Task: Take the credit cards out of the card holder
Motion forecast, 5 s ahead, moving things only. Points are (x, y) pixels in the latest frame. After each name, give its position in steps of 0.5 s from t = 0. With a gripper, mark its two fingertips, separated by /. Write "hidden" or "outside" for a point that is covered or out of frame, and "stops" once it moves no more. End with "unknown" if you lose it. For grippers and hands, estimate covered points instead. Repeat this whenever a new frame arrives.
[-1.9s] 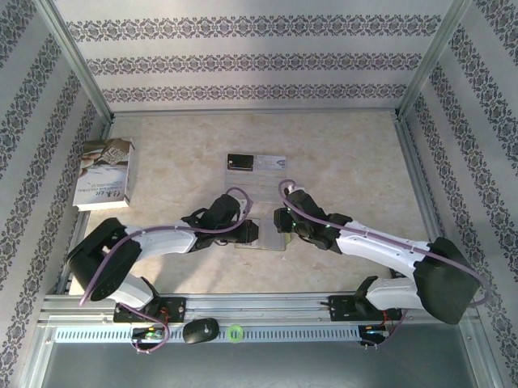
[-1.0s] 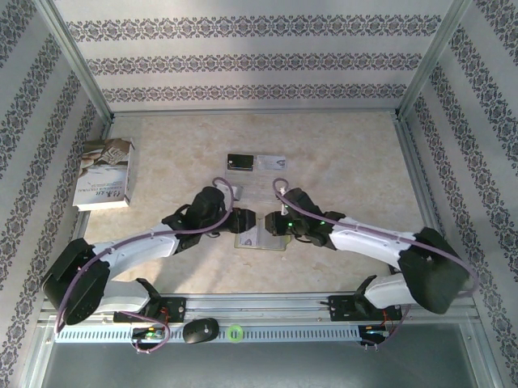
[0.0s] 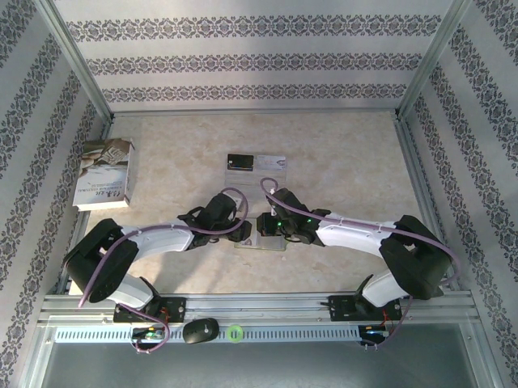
white patterned credit card: (248, 234) (248, 234) (250, 234) (250, 234) hidden hidden hidden (252, 234) (253, 234) (257, 234) (262, 228)
robot's left gripper: (238, 226)/(249, 229) (241, 230)/(252, 234) (242, 230)/(250, 233) (241, 230)/(251, 234) (241, 235)/(253, 241) stops
robot's right gripper: (258, 224)/(260, 224) (265, 225)/(267, 225) (264, 227)/(266, 227) (260, 229)/(261, 229) (265, 226)/(267, 226) (262, 232)/(264, 232) (259, 232)/(262, 233) (259, 233)/(261, 234) (257, 233)/(260, 234) (260, 233)/(260, 233) (271, 228)/(271, 228)

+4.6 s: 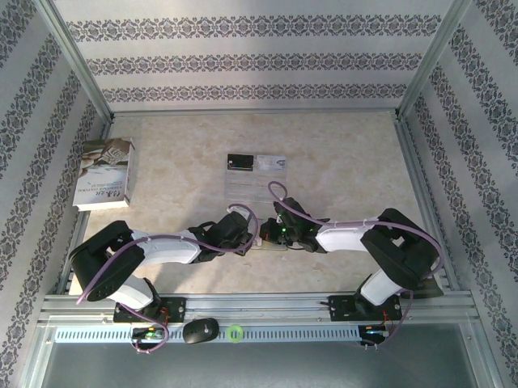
white patterned credit card: (258, 234) (263, 227) (269, 221) (261, 199) hidden hidden (271, 162) (271, 162) (271, 162) hidden (271, 162)
robot's left gripper: (242, 237)/(249, 239) (241, 237)/(251, 241) (236, 227)/(248, 231) (224, 227)/(236, 229) (217, 228)/(229, 229) (212, 224)/(225, 225) (208, 224)/(221, 224) (208, 224)/(221, 224) (208, 225)/(221, 225) (204, 224)/(219, 223) (187, 218)/(211, 215)
robot's right gripper: (261, 233)/(261, 233) (274, 226)/(274, 226) (274, 220)/(274, 220) (265, 199)/(265, 198) (258, 170)/(258, 170) (271, 160)/(271, 160) (272, 159)/(272, 159) (274, 161)/(274, 161) (269, 160)/(271, 153) (243, 171)/(251, 162) (237, 236)/(245, 228)

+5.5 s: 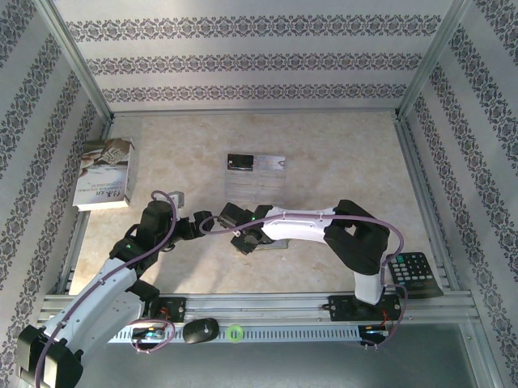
robot's left gripper: (186, 221)/(211, 217) (196, 221)/(205, 219) (195, 222)/(213, 219) (191, 220)/(209, 217) (210, 226)/(218, 226) (236, 236)/(236, 236) (242, 235)/(243, 235) (243, 235)/(244, 235) (243, 235)/(244, 235) (266, 231)/(266, 231) (278, 245)/(280, 245)
robot's right gripper: (243, 245)/(250, 237) (245, 240)/(245, 240) (242, 239)/(248, 233) (242, 242)/(247, 236) (247, 239)/(247, 239) (246, 238)/(246, 237) (247, 237)/(247, 237) (268, 235)/(273, 233) (267, 212)/(272, 211) (279, 216)/(285, 216) (292, 215)/(298, 215)

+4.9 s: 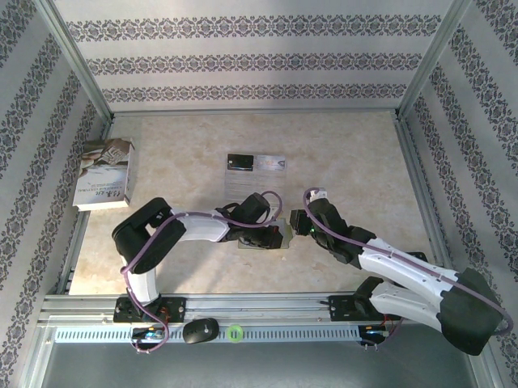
robot's left gripper: (281, 245)/(282, 245) (253, 218)/(258, 219) (241, 232)/(248, 233) (238, 233)/(249, 236) (243, 229)/(254, 234) (243, 233)/(253, 238) (244, 234)/(250, 236) (246, 233)/(255, 236) (247, 233)/(250, 235) stops
robot's right gripper: (293, 214)/(299, 214) (271, 225)/(276, 224) (268, 240)/(270, 240) (264, 230)/(268, 229) (264, 226)/(269, 225) (266, 227)/(271, 226) (260, 231)/(263, 231) (269, 228)/(271, 228) (263, 232)/(265, 232) stops

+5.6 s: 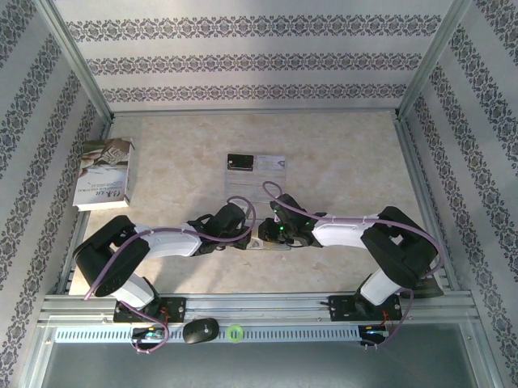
robot's left gripper: (247, 236)/(249, 236) (247, 236)/(248, 236) (247, 237)/(248, 237) (247, 237)/(248, 237) (247, 237)/(247, 237) (247, 237)/(247, 237) (246, 237)/(247, 237) (246, 237)/(248, 237) (245, 236)/(249, 237) (235, 238)/(241, 239) (235, 239)/(240, 240)
robot's right gripper: (261, 234)/(265, 234) (259, 234)/(263, 234) (262, 223)/(266, 222) (259, 231)/(261, 230) (258, 236)/(262, 235) stops

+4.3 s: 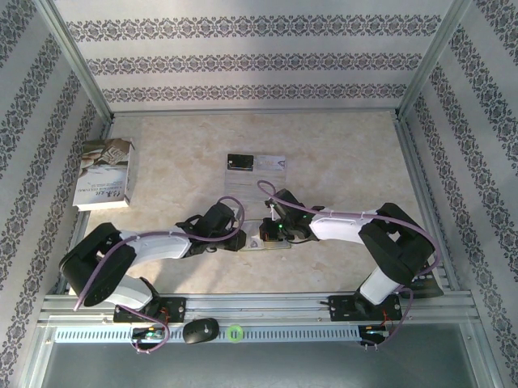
robot's right gripper: (261, 235)/(262, 235) (260, 235)/(262, 235) (257, 235)/(260, 235) (255, 234)/(259, 235) (258, 235)/(258, 235) (273, 233)/(273, 233) (265, 230)/(268, 230) (262, 234)/(266, 234) stops

